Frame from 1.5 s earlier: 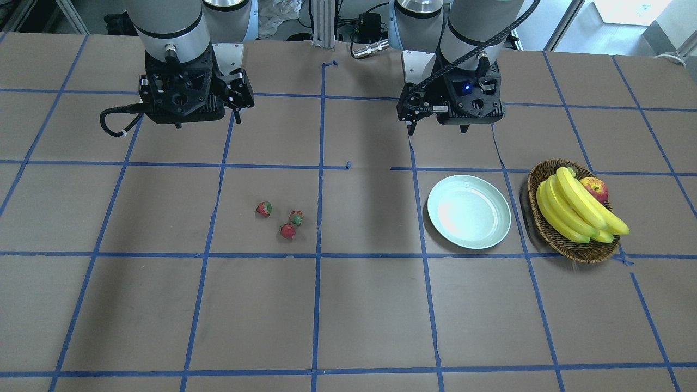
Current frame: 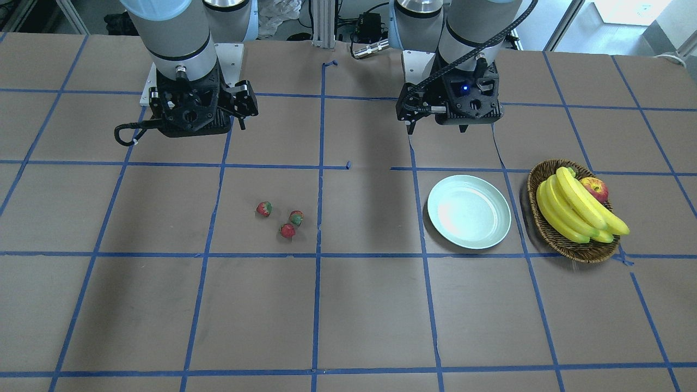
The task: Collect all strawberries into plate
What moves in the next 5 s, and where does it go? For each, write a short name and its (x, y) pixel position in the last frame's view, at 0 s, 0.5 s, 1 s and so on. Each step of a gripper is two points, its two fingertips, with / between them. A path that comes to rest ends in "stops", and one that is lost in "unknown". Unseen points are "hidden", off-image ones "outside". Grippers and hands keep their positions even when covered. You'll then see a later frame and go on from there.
robot's right gripper: (241, 126)/(189, 131) (252, 149)/(203, 154) (261, 176)/(219, 181) (272, 184)/(234, 190) (275, 195)/(237, 201) (276, 201)/(239, 208) (275, 208)/(241, 214) (265, 212)/(249, 215) (260, 217)/(245, 219) (277, 228)/(261, 231) (315, 222)/(300, 225)

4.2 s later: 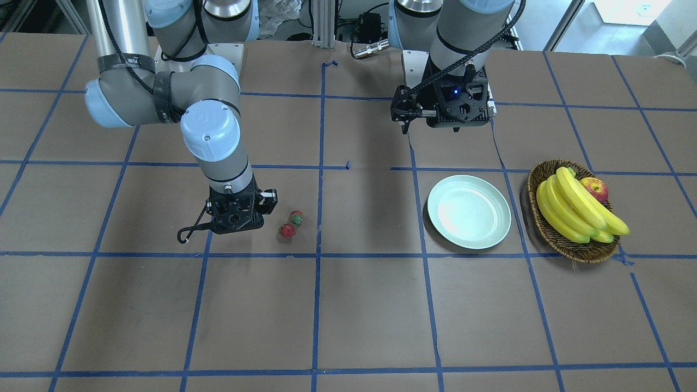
robot's left gripper: (453, 128)/(407, 131) (468, 125)/(421, 129) stops
robot's right gripper: (259, 221)/(244, 224) (290, 226)/(274, 229) (325, 221)/(310, 224) (349, 224)/(335, 228) (356, 222)/(342, 226) (364, 213)/(330, 223) (333, 208)/(293, 216) (288, 224)/(245, 224) (297, 231)/(261, 216) (298, 241)/(267, 219) (298, 244)/(268, 220)

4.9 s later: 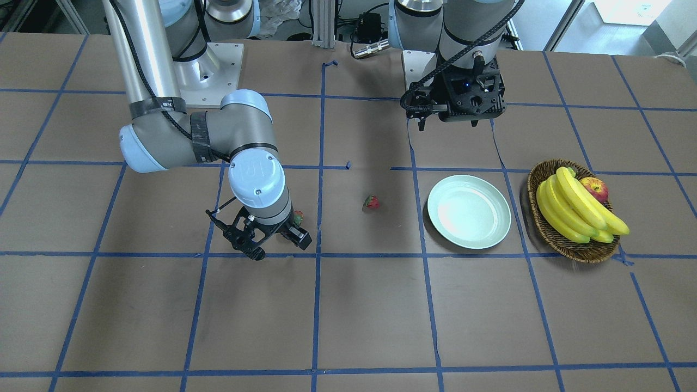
red strawberry: hidden hidden hidden hidden hidden (278, 235) (305, 232) (332, 229) (359, 227) (364, 226) (367, 226)
robot's right gripper: (298, 243)/(268, 220) (297, 243)/(269, 220) (296, 240)/(273, 221) (291, 236)/(278, 226) (280, 240)/(270, 231) (285, 242)/(273, 234) (341, 234)/(328, 227) (359, 231)/(346, 226) (363, 229)/(341, 219) (357, 217)/(321, 202) (326, 211)/(287, 198)

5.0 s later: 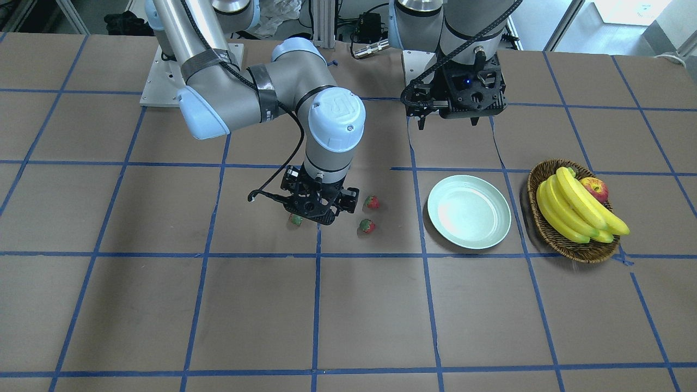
robot's right gripper: (326, 211)/(287, 198) (307, 207)/(269, 201) (307, 207)/(270, 205) (310, 216)/(274, 215) (303, 220)/(280, 220) (301, 221)/(282, 221) (300, 227)/(286, 226) (329, 232)/(315, 231) (346, 226)/(333, 226) (348, 220)/(326, 220) (345, 206)/(306, 208)

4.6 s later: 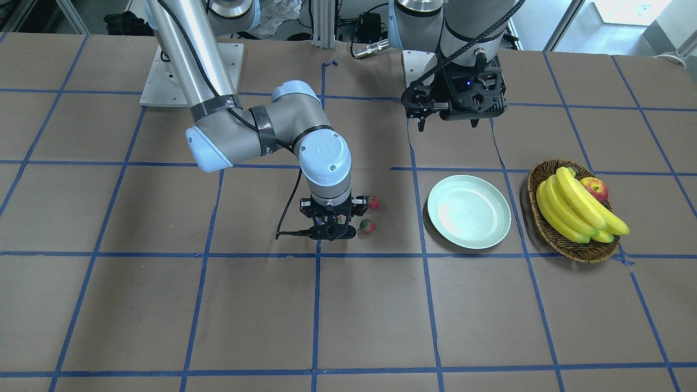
robot's left gripper: (471, 124)/(423, 128) (471, 124)/(423, 128) (467, 128)/(420, 133) (452, 145)/(405, 149) (427, 176)/(382, 177) (416, 201)/(372, 201) (405, 224)/(364, 223) (396, 236)/(358, 241) (384, 237)/(349, 246) (378, 234)/(348, 244) (380, 228)/(349, 238)
robot's right gripper: (349, 218)/(324, 218) (338, 204)/(298, 206) (266, 187)/(220, 187) (215, 161)/(160, 159) (213, 144)/(154, 144) (211, 132)/(154, 134) (214, 133)/(158, 136) (217, 136)/(163, 139) stops

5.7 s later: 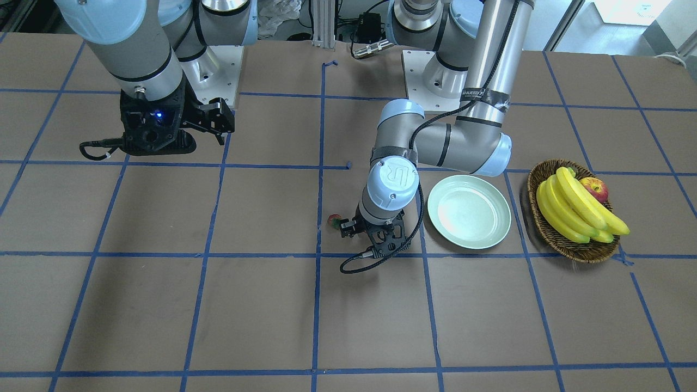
robot's left gripper: (378, 225)/(352, 233) (375, 225)/(361, 229) (408, 224)/(393, 227) (454, 216)/(438, 217) (485, 209)/(470, 209) (497, 210)/(462, 209) (487, 216)/(447, 213) (433, 211)/(393, 213) (393, 194)/(359, 207) (390, 188)/(362, 209) (387, 195)/(361, 216)

